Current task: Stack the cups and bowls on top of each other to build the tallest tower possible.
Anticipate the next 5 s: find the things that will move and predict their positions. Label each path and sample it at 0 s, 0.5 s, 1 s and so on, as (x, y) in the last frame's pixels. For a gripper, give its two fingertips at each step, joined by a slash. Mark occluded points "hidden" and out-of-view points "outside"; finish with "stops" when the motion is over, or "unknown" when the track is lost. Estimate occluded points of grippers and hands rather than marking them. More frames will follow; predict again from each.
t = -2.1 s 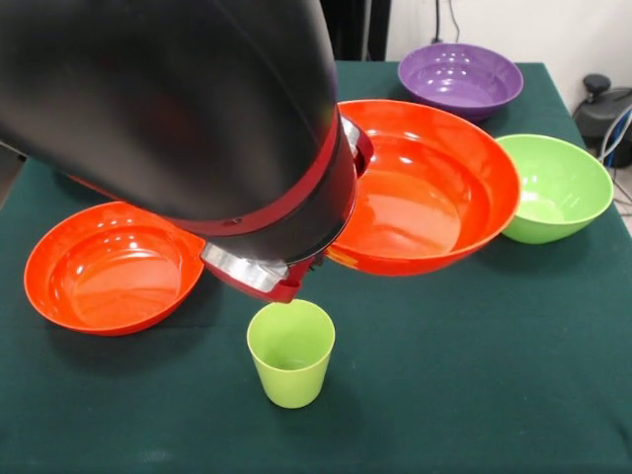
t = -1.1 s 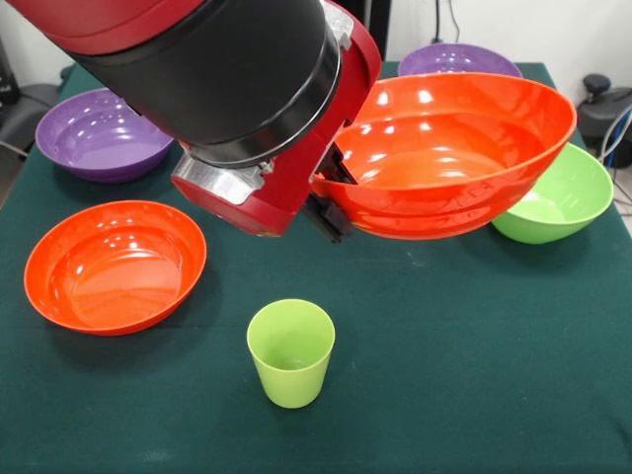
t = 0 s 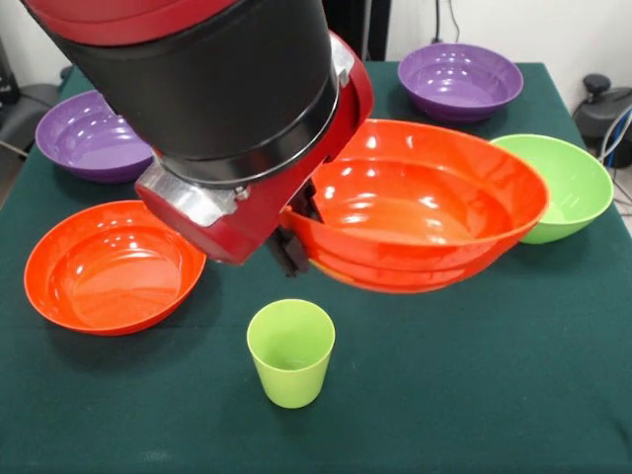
orange bowl: (414, 205) (372, 226) (346, 226) (345, 199) (374, 147) (391, 141) (395, 144) (392, 132) (380, 123) (353, 132) (332, 162)
robot gripper: (323, 225)/(298, 274) (285, 252)/(255, 287) (259, 253)/(227, 281) (254, 230)/(224, 253) (280, 184)/(254, 207) (297, 183)/(271, 208) (302, 190)/(279, 213) (297, 179)/(274, 204) (287, 170)/(263, 200) (267, 177)/(244, 213) (253, 203)/(231, 244)

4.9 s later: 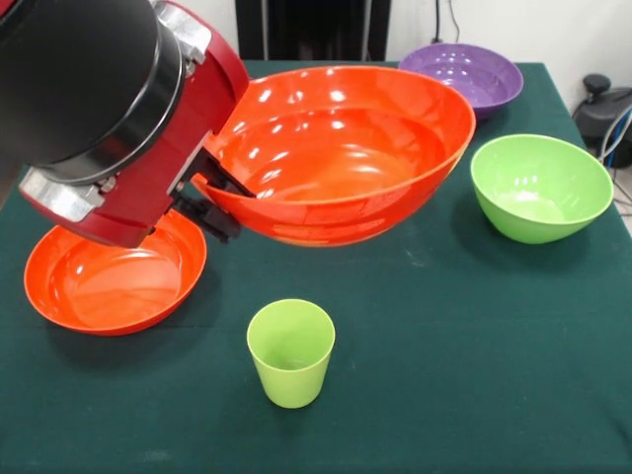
orange bowl: (335, 156) (318, 191) (297, 232) (281, 260) (265, 270) (254, 271) (270, 253) (295, 216) (303, 205) (306, 208) (315, 220)
robot gripper: (255, 198)/(233, 238) (239, 228)/(217, 272) (213, 262)/(192, 311) (197, 287)/(173, 337) (184, 301)/(156, 343) (176, 306)/(145, 342) (191, 289)/(163, 323) (216, 254)/(190, 289) (224, 245)/(199, 280) (228, 249)/(204, 282) (241, 267)/(219, 295)

